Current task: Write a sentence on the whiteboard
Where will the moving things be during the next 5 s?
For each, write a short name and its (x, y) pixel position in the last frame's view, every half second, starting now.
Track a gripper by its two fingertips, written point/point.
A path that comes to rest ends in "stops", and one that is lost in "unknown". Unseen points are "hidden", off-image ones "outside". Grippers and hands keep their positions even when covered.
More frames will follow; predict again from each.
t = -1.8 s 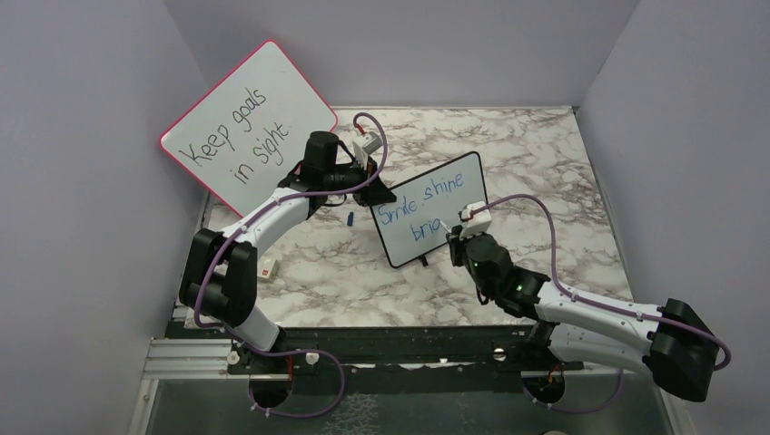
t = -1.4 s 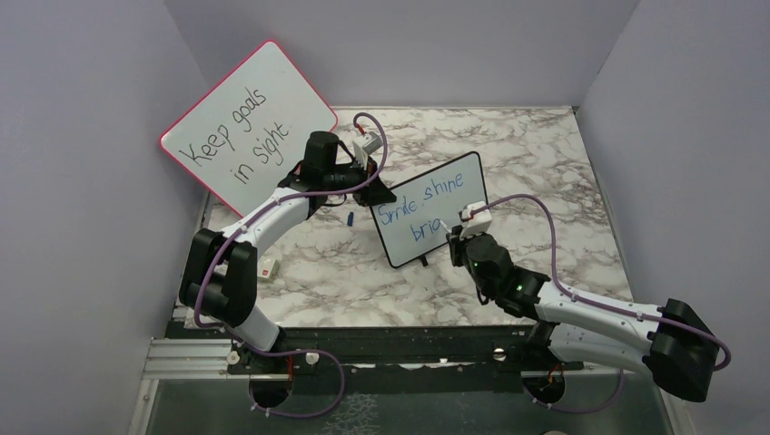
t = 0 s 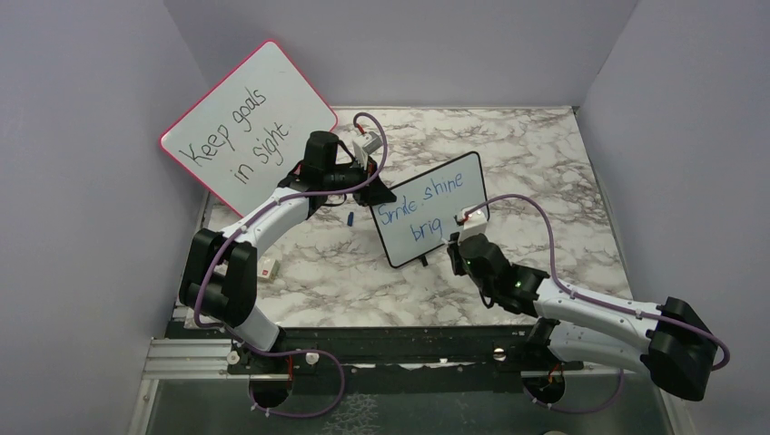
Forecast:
white marker pen: (451, 246) (446, 248) (450, 237) stops
robot's right gripper: (448, 248)/(452, 247) (443, 251)/(446, 249) (449, 236)/(453, 235) (453, 223)/(457, 222) (450, 222)/(454, 221) (450, 222)/(453, 221) (452, 228)/(455, 227) stops

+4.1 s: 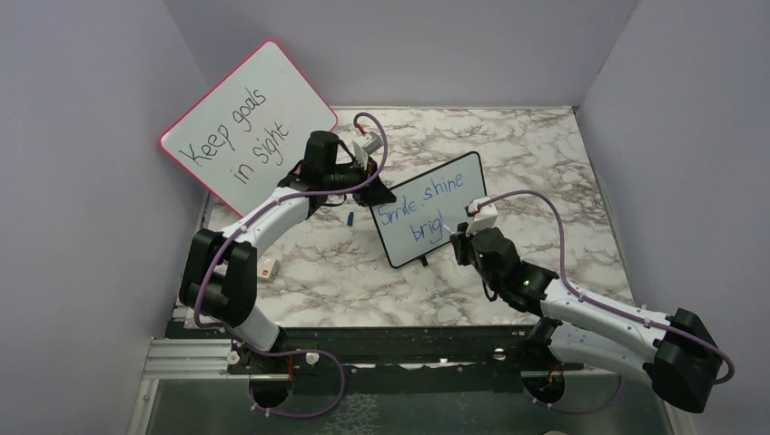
robot's right gripper: (453, 235)/(457, 234) (452, 231)/(455, 230) (453, 230)/(456, 229) (453, 231)/(456, 230) (454, 227)/(457, 226) (456, 229)/(460, 228) (458, 233)/(461, 232) (461, 228)/(464, 227) (459, 225)/(463, 224) stops

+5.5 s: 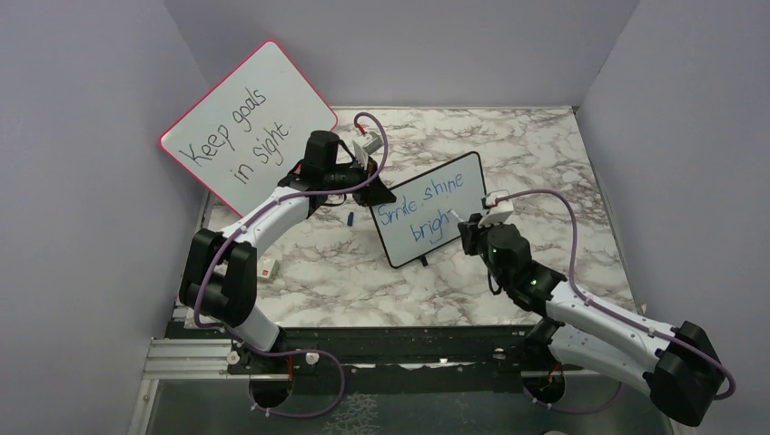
white marker pen: (462, 224) (461, 222) (460, 223) (460, 226) (461, 229) (463, 230) (468, 228) (470, 227) (475, 225) (480, 223) (485, 220)
robot's left gripper: (395, 197)/(395, 197) (395, 197)/(395, 197) (395, 197)/(395, 197) (395, 197)/(395, 197) (395, 197)/(395, 197) (395, 197)/(395, 197) (395, 197)/(395, 197) (395, 197)/(395, 197) (395, 197)/(395, 197) (392, 193)/(395, 195) (375, 167)/(388, 172)
robot's right gripper: (461, 222)/(465, 222) (459, 222)/(463, 221) (458, 221)/(462, 220) (459, 225)/(463, 225) (460, 229)/(464, 229) (462, 231)/(466, 230) (467, 228)/(471, 228) (470, 228)/(474, 228) (468, 225)/(472, 225) (476, 224)/(479, 224) (485, 220)/(489, 219)

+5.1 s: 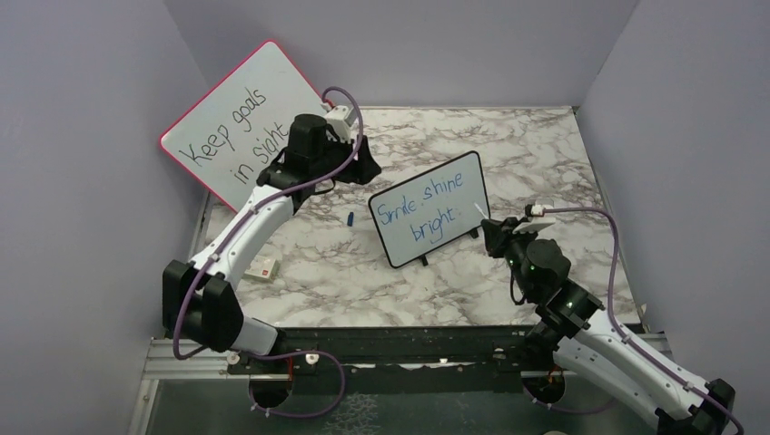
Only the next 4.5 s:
white marker pen: (486, 220) (491, 221) (492, 221) (491, 221) (491, 221) (488, 221) (477, 215) (455, 209) (438, 222) (436, 226)
blue marker cap: (350, 219) (350, 219) (350, 219) (350, 219) (349, 220) (341, 214) hidden hidden (391, 217) (394, 219)
robot's left gripper: (360, 164)/(379, 168) (320, 187)/(345, 187) (339, 217)/(352, 217) (347, 216)/(355, 216) (348, 218)/(351, 218) (341, 212)/(343, 212) (346, 192)/(347, 193) (377, 213)/(377, 214) (391, 219)/(391, 220) (393, 220)/(393, 221)
robot's right gripper: (486, 219)/(489, 219) (490, 220)/(493, 219) (491, 220)/(494, 220) (490, 221)/(493, 221) (489, 221)/(492, 221) (487, 222)/(490, 221) (474, 215)/(477, 214) (451, 209)/(454, 207) (434, 226)/(436, 223) (434, 231)/(436, 228)

